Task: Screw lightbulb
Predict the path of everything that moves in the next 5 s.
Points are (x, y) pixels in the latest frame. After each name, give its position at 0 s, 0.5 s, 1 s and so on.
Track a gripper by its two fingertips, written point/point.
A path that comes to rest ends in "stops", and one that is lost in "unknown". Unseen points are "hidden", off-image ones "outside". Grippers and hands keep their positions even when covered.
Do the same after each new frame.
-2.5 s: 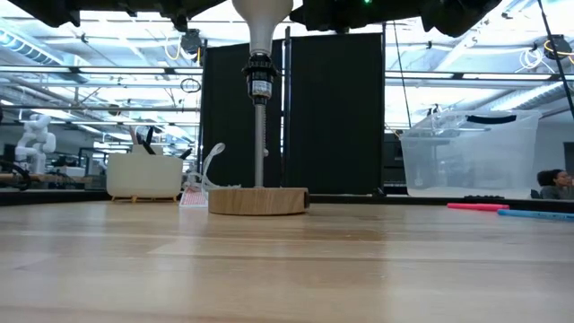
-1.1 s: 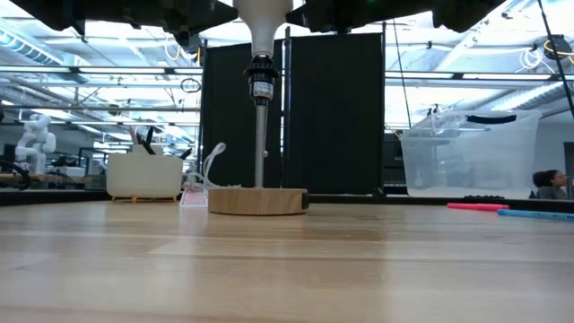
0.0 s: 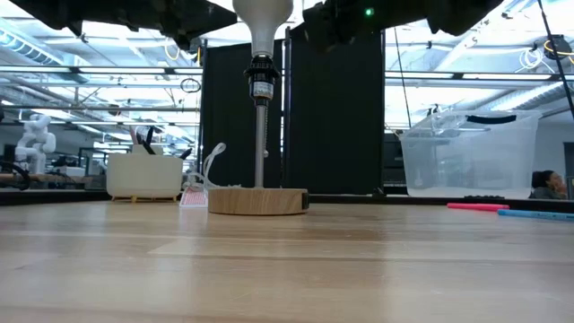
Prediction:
robot's left gripper: (235, 20)/(235, 20) (236, 6)/(236, 6) (235, 0)/(235, 0) (235, 8)/(235, 8) (235, 12)/(235, 12) (235, 19)/(235, 19) (233, 22)/(233, 22) outside outside outside outside
robot's right gripper: (292, 34)/(292, 34) (295, 28)/(295, 28) (296, 22)/(296, 22) (295, 18)/(295, 18) (294, 15)/(294, 15) (294, 16)/(294, 16) (298, 22)/(298, 22) (300, 19)/(300, 19) (292, 17)/(292, 17) stops

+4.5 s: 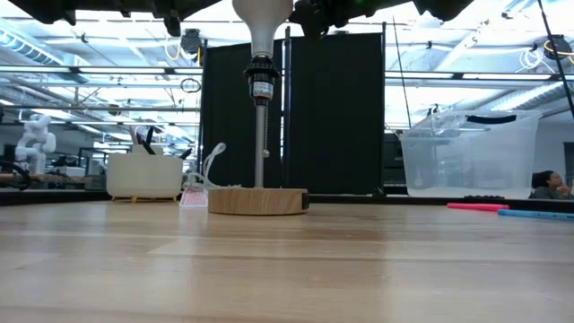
robot's left gripper: outside outside (226, 3)/(226, 3) (230, 11)/(230, 11) (230, 13)/(230, 13) outside outside (237, 5)/(237, 5) (237, 15)/(237, 15) (237, 24)/(237, 24) (232, 15)/(232, 15)
robot's right gripper: (291, 18)/(291, 18) (290, 16)/(290, 16) (290, 18)/(290, 18) (289, 21)/(289, 21) (290, 16)/(290, 16) (296, 20)/(296, 20) (296, 19)/(296, 19) (297, 18)/(297, 18) (297, 13)/(297, 13) (295, 2)/(295, 2) (299, 10)/(299, 10)

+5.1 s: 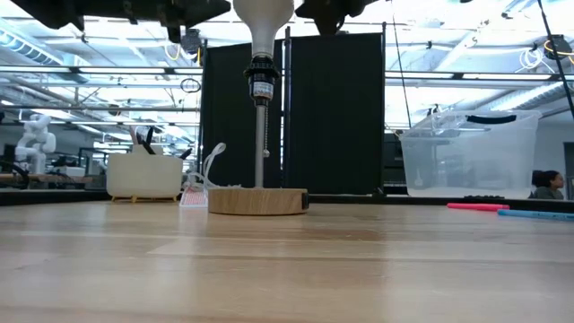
robot's left gripper: (229, 7)/(229, 7) outside (234, 4)/(234, 4) (234, 12)/(234, 12) (236, 24)/(236, 24) (233, 14)/(233, 14) outside outside (235, 8)/(235, 8) (236, 26)/(236, 26) (234, 30)/(234, 30)
robot's right gripper: (300, 14)/(300, 14) (298, 24)/(298, 24) (293, 24)/(293, 24) (295, 20)/(295, 20) (291, 8)/(291, 8) (295, 12)/(295, 12) (298, 26)/(298, 26) (292, 19)/(292, 19) stops

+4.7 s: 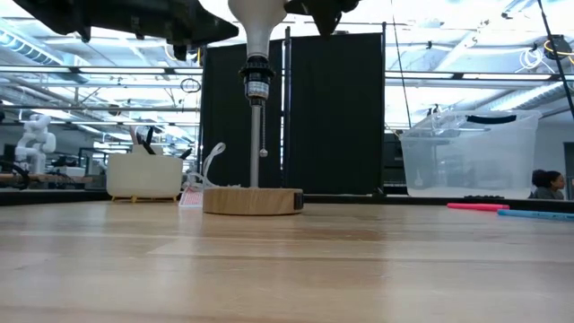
robot's left gripper: (236, 31)/(236, 31) (229, 14)/(229, 14) outside (224, 4)/(224, 4) (228, 22)/(228, 22) (225, 21)/(225, 21) outside outside (231, 17)/(231, 17) (235, 29)/(235, 29) outside
robot's right gripper: (289, 8)/(289, 8) (294, 23)/(294, 23) (293, 25)/(293, 25) (289, 18)/(289, 18) (287, 13)/(287, 13) (289, 16)/(289, 16) (290, 26)/(290, 26) (289, 20)/(289, 20) (285, 7)/(285, 7) (290, 13)/(290, 13) (290, 25)/(290, 25)

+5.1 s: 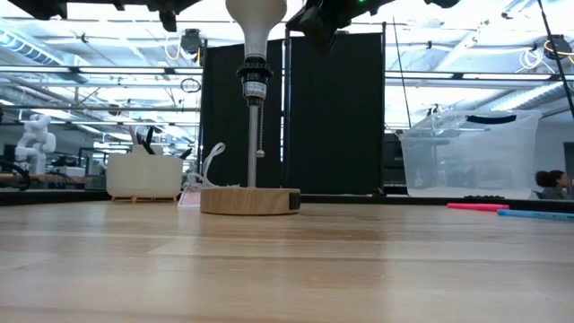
robot's left gripper: outside (229, 0)/(229, 0) (229, 12)/(229, 12) (229, 30)/(229, 30) outside outside (224, 0)/(224, 0) (222, 12)/(222, 12) (221, 19)/(221, 19) outside outside
robot's right gripper: (290, 26)/(290, 26) (288, 24)/(288, 24) (287, 15)/(287, 15) (280, 3)/(280, 3) (286, 25)/(286, 25) (282, 23)/(282, 23) (281, 17)/(281, 17) (278, 4)/(278, 4) outside (290, 23)/(290, 23) (287, 24)/(287, 24)

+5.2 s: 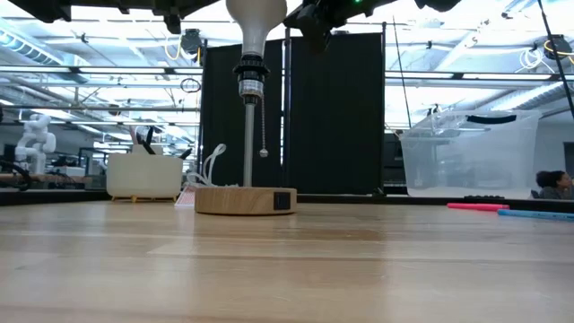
robot's left gripper: outside (227, 5)/(227, 5) (227, 29)/(227, 29) outside outside outside (220, 9)/(220, 9) (220, 27)/(220, 27) (214, 71)/(214, 71) (215, 103)/(217, 101) (192, 64)/(193, 63)
robot's right gripper: (286, 21)/(286, 21) (286, 12)/(286, 12) outside (283, 25)/(283, 25) (280, 35)/(280, 35) (278, 26)/(278, 26) (276, 16)/(276, 16) outside outside (287, 70)/(292, 69) (344, 70)/(344, 71)

